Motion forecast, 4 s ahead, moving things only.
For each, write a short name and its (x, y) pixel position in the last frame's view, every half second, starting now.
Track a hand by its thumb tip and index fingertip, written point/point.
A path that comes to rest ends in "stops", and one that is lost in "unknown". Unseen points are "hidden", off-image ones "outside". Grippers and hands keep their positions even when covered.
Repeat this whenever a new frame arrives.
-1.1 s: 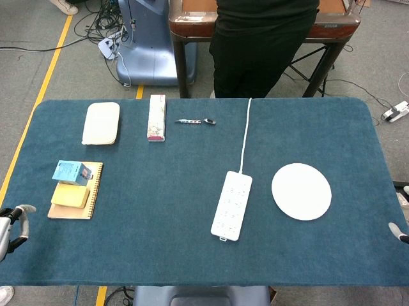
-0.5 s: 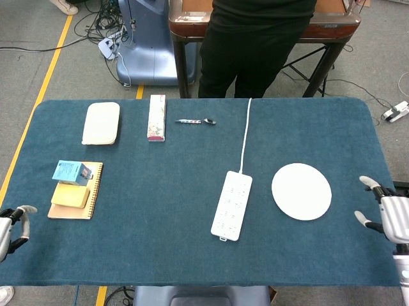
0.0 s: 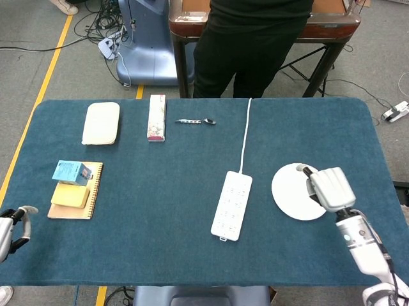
right robot hand: (309, 182)/(297, 168) (271, 184)/(261, 174) (257, 185)/(250, 177) (246, 187)/(240, 181) (244, 186)/(238, 181) (243, 186)/(239, 182) (243, 185)/(239, 182) (246, 185)/(238, 178) (288, 194)/(280, 177)
human hand on the left: outside outside (147, 66)/(142, 73) (123, 45)/(118, 54) (89, 51)/(85, 57) (49, 45)/(45, 50) (19, 36)/(17, 40) outside outside
human hand on the right: outside outside outside (230, 38)/(235, 44) (194, 46)/(199, 52) (150, 44)/(154, 48) (111, 33)/(115, 38) (66, 30)/(70, 35) (47, 27)/(50, 33)

